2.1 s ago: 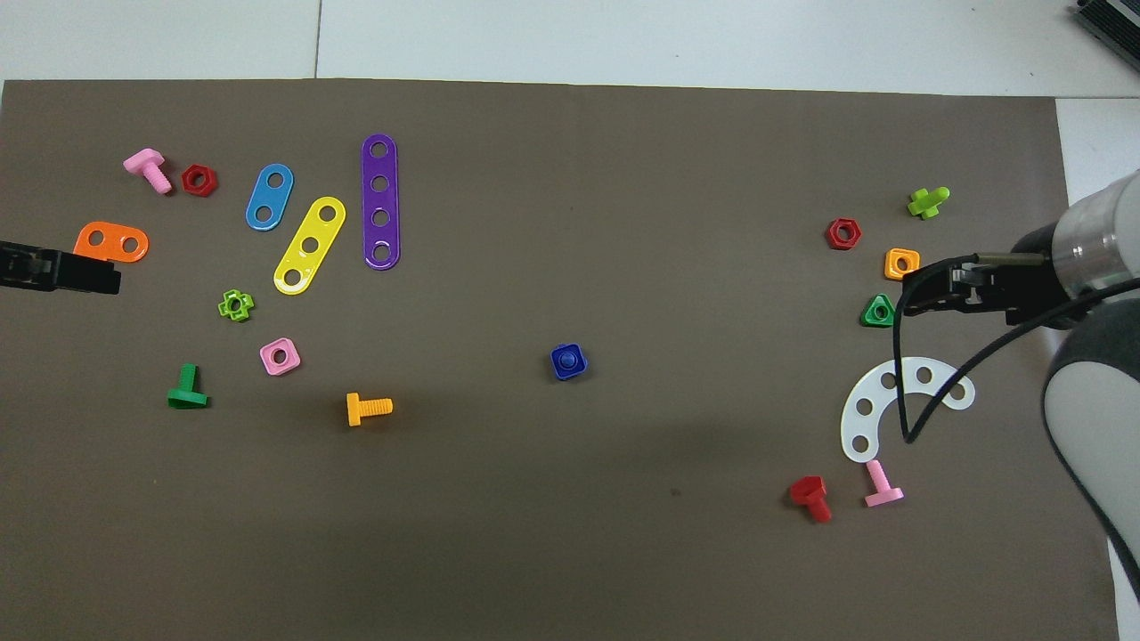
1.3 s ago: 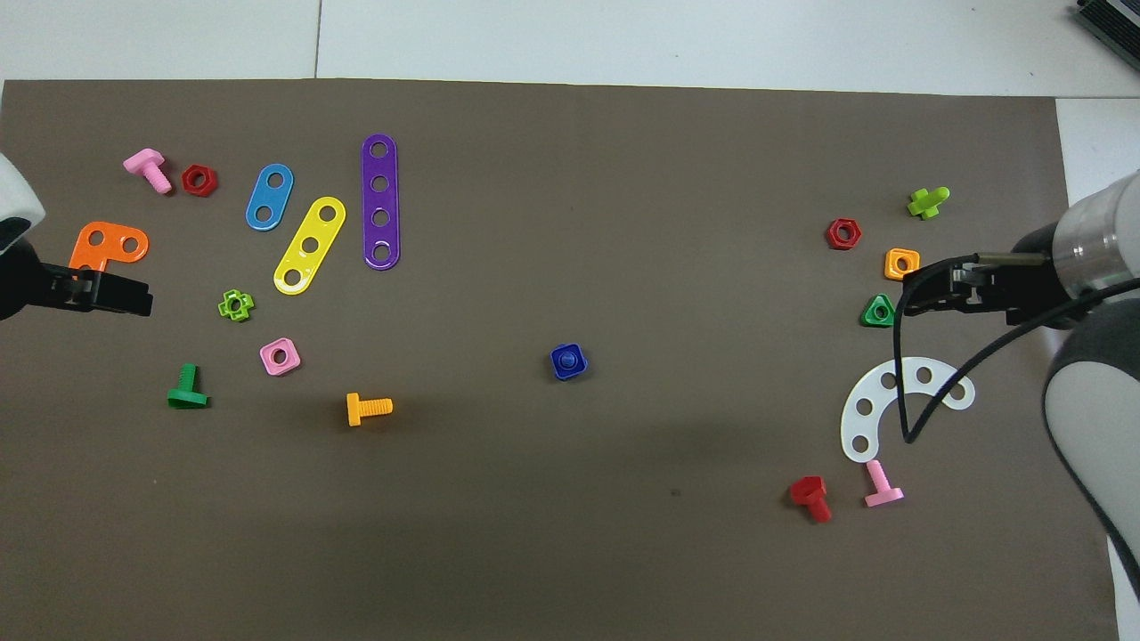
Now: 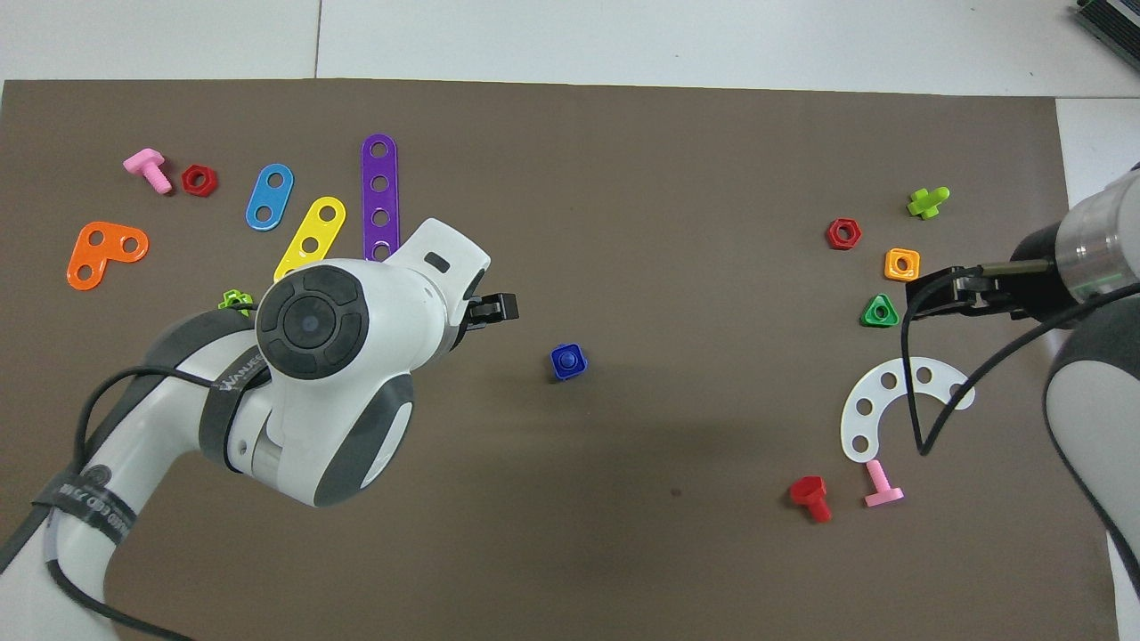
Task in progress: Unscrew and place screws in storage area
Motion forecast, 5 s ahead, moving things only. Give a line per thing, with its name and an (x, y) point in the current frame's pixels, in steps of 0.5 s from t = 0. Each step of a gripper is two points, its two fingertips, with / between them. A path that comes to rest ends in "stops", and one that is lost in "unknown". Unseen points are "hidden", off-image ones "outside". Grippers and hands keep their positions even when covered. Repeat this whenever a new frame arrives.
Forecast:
blue square nut: (568, 361) (568, 361) hidden hidden hidden hidden hidden hidden (451, 290) (385, 311) (363, 320)
robot's left gripper: (494, 307)/(426, 320) (552, 320)/(488, 334) (586, 348)/(528, 359) (584, 350)/(533, 359) (585, 352)/(536, 363) (581, 357)/(545, 364) (579, 353)/(549, 360) (545, 294)/(514, 307) (471, 281)/(437, 291) (393, 307)/(361, 307) (365, 315)/(330, 310)
robot's right gripper: (1012, 308)/(916, 308) (1015, 308)/(919, 308) (1015, 308)/(919, 308) (1014, 308)/(919, 308) (1014, 308)/(918, 309) (1013, 309)/(918, 310) (1015, 310)/(919, 309) (1016, 305)/(921, 305) (1008, 297)/(913, 297) (926, 294)/(839, 292) (757, 296)/(685, 293)

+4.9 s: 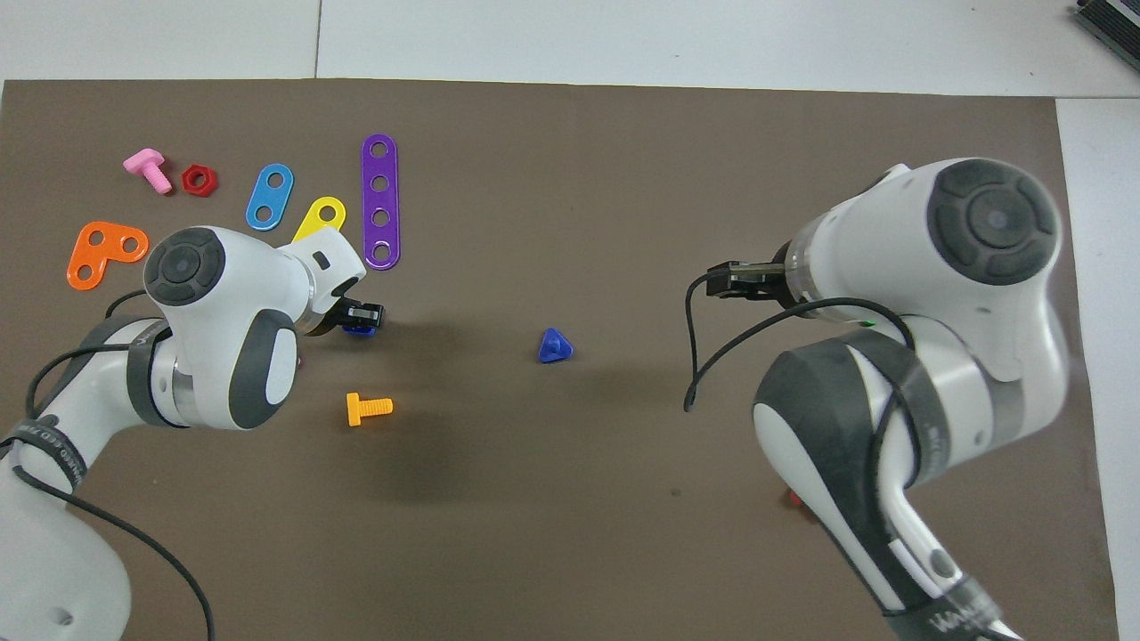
blue triangular-head screw: (554, 347) (554, 347) hidden hidden hidden (736, 326) (771, 320) (793, 320) stops
robot's left gripper: (373, 316)/(340, 312) (340, 299)/(277, 292) (212, 275)/(132, 270) (163, 249)/(74, 244) (161, 269)/(68, 266) (142, 287)/(46, 285) (137, 263)/(39, 262) (137, 248)/(39, 246) (142, 262)/(45, 259) (147, 274)/(50, 272) (120, 300)/(97, 299)
robot's right gripper: (802, 291)/(725, 288) (650, 312)/(584, 308) (577, 339)/(519, 337) (574, 341)/(536, 342) (572, 334)/(559, 334) (715, 316)/(702, 316) (787, 310)/(774, 311) (815, 313)/(796, 314) (871, 280)/(802, 281) (959, 258)/(874, 255) (998, 274)/(903, 270)

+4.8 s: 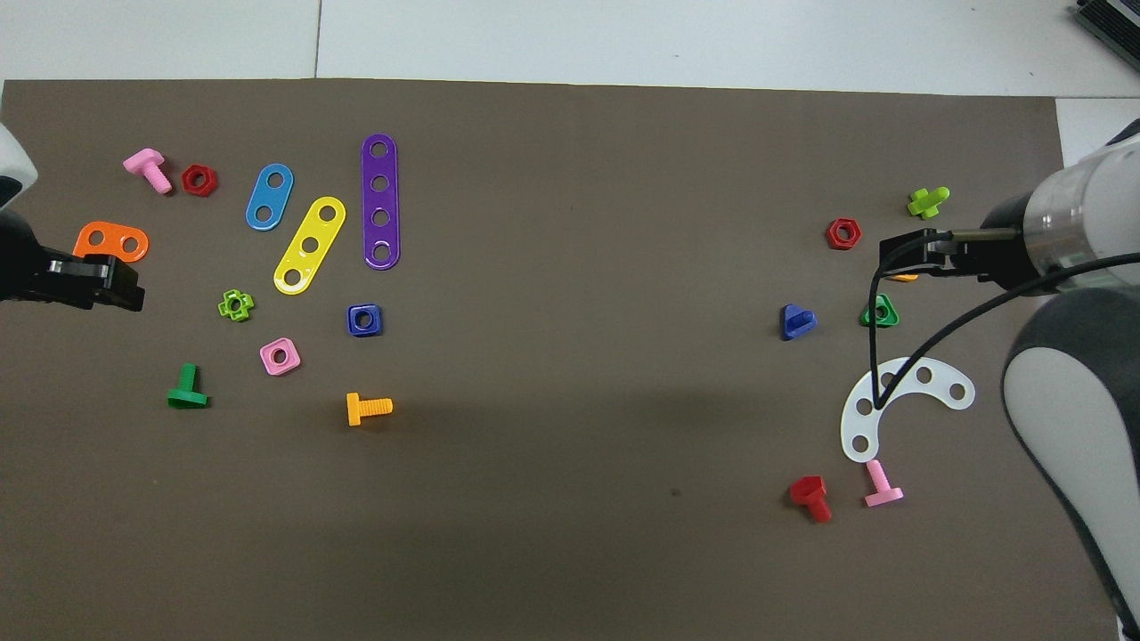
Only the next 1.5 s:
robot's left gripper: (135, 295)/(80, 294) (127, 279)/(81, 276) (142, 275)/(45, 268) (142, 274)/(45, 267)
robot's right gripper: (978, 269)/(887, 265) (1020, 289)/(922, 284) (1027, 294)/(927, 289) (1024, 304)/(924, 300)

